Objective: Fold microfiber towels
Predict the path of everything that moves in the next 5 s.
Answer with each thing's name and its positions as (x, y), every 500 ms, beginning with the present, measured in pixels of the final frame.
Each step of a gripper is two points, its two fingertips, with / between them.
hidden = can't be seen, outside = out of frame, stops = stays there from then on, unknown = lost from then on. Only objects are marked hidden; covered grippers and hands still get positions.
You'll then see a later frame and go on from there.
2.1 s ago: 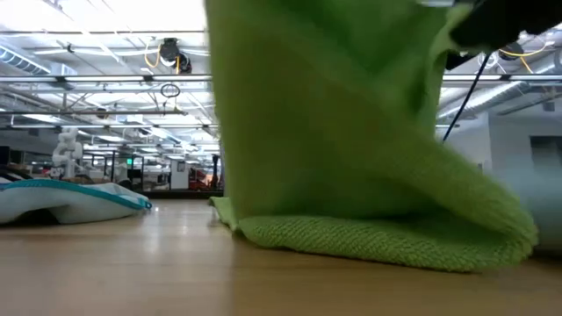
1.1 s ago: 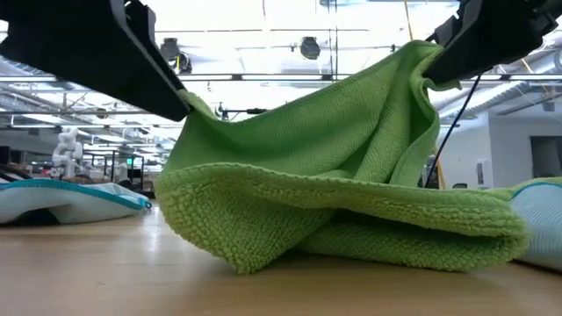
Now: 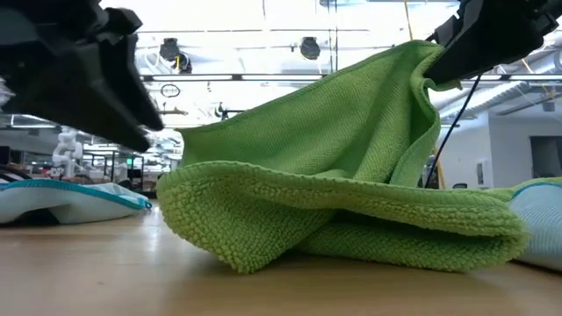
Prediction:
green microfiber towel: (344, 178) (344, 178) (327, 168) (303, 139) (277, 107) (225, 88) (224, 75) (233, 74) (225, 79) (228, 79) (228, 83)
robot's left gripper: (165, 127)/(152, 145) (210, 141)/(198, 159) (202, 125)/(202, 125) outside outside outside outside outside outside outside outside
robot's right gripper: (423, 85)/(423, 86) (424, 86)/(424, 86) (410, 95)/(410, 95) (352, 8)/(352, 8) outside outside outside outside outside outside outside

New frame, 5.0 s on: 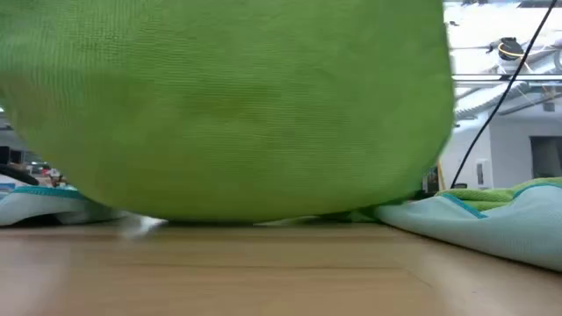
green microfiber towel: (228, 83) (233, 92) (263, 118) (253, 150) (243, 182) (248, 197) (256, 207) (263, 218) stops
robot's left gripper: outside outside outside outside outside (85, 133)/(85, 133) (92, 169)/(93, 170) (85, 127)/(89, 118) outside outside outside
robot's right gripper: outside outside outside outside (378, 96)/(378, 96) (371, 178)/(371, 178) (359, 177)/(359, 179) (409, 159)/(404, 165) (525, 97)/(482, 121) outside/(536, 159) outside

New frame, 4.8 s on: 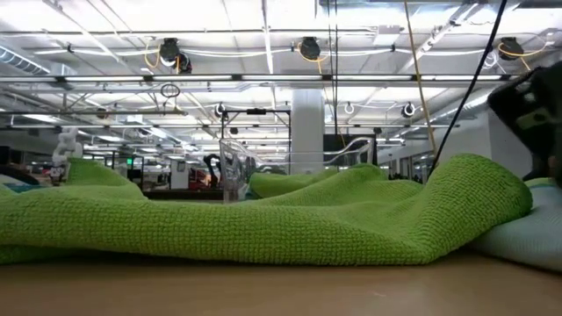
green microfiber towel: (263, 218) (263, 218) (263, 218) (263, 220) (262, 221) (263, 225) (265, 232) (267, 239) (268, 242) stops
robot's left gripper: outside outside outside outside outside outside outside outside outside (25, 126)/(2, 108) outside
robot's right gripper: outside outside outside outside/(525, 162) outside/(510, 175) (532, 241)/(486, 230) outside outside (506, 58)/(469, 84) (400, 137)/(384, 145) (394, 136)/(373, 146)

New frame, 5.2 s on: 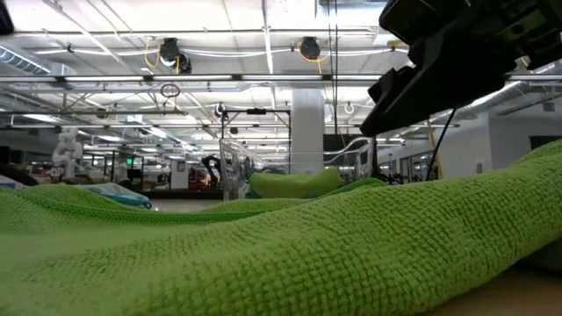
green microfiber towel: (268, 243) (268, 243) (268, 243) (268, 243) (268, 243) (268, 243) (268, 243) (250, 226) (241, 212) (243, 221) (246, 239)
robot's left gripper: outside outside outside outside outside outside outside (2, 125)/(1, 125) (42, 116)/(42, 116) (54, 137)/(53, 137) (51, 138)/(47, 141)
robot's right gripper: (382, 126)/(363, 136) (366, 131)/(352, 139) (389, 149)/(364, 157) (388, 162)/(369, 170) (384, 211)/(370, 213) (380, 202)/(374, 203) (375, 199)/(374, 199) (385, 137)/(385, 138) (364, 141)/(364, 141) (364, 145)/(362, 146) (371, 142)/(361, 146)

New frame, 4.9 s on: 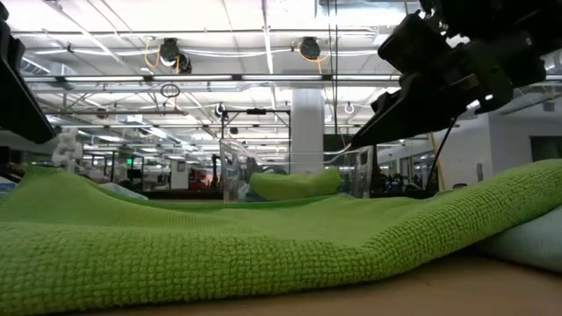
green microfiber towel: (246, 239) (246, 239) (246, 239) (246, 239) (246, 239) (246, 239) (238, 223) (224, 202) (223, 195) (225, 192) (228, 189)
robot's left gripper: (52, 138)/(49, 139) (51, 122)/(38, 114) outside outside outside outside outside (17, 44)/(11, 41) (92, 22)/(90, 21) (103, 7)/(95, 1) (53, 19)/outside
robot's right gripper: (360, 144)/(353, 147) (476, 117)/(441, 130) (496, 100)/(462, 118) (459, 44)/(434, 71) (409, 65)/(398, 87) outside outside outside/(106, 61) outside/(99, 61) (70, 74)/(83, 80) (105, 108)/(106, 109)

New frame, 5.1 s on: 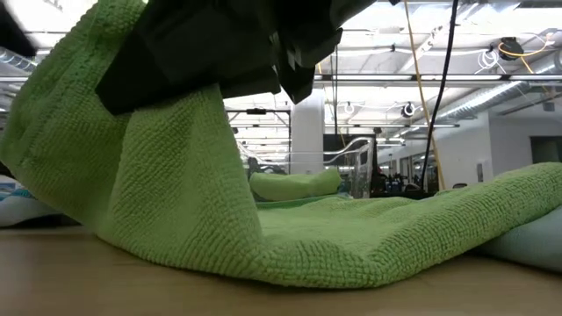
green microfiber towel: (228, 189) (228, 189) (227, 179) (223, 141) (222, 86) (224, 77) (224, 118) (226, 147) (239, 172) (253, 190) (256, 195)
robot's left gripper: (34, 59)/outside (79, 140)/(22, 188) (87, 173)/(60, 199) (63, 55)/(62, 55) outside outside outside (70, 39)/(66, 37) (118, 120)/(117, 119) (155, 155)/(154, 155) (168, 159)/(163, 157)
robot's right gripper: (105, 108)/(106, 109) (105, 108)/(106, 109) (105, 108)/(106, 108) outside outside outside outside (328, 66)/(328, 67) (301, 127)/(301, 127) (304, 149)/(304, 149) (307, 143)/(312, 151)

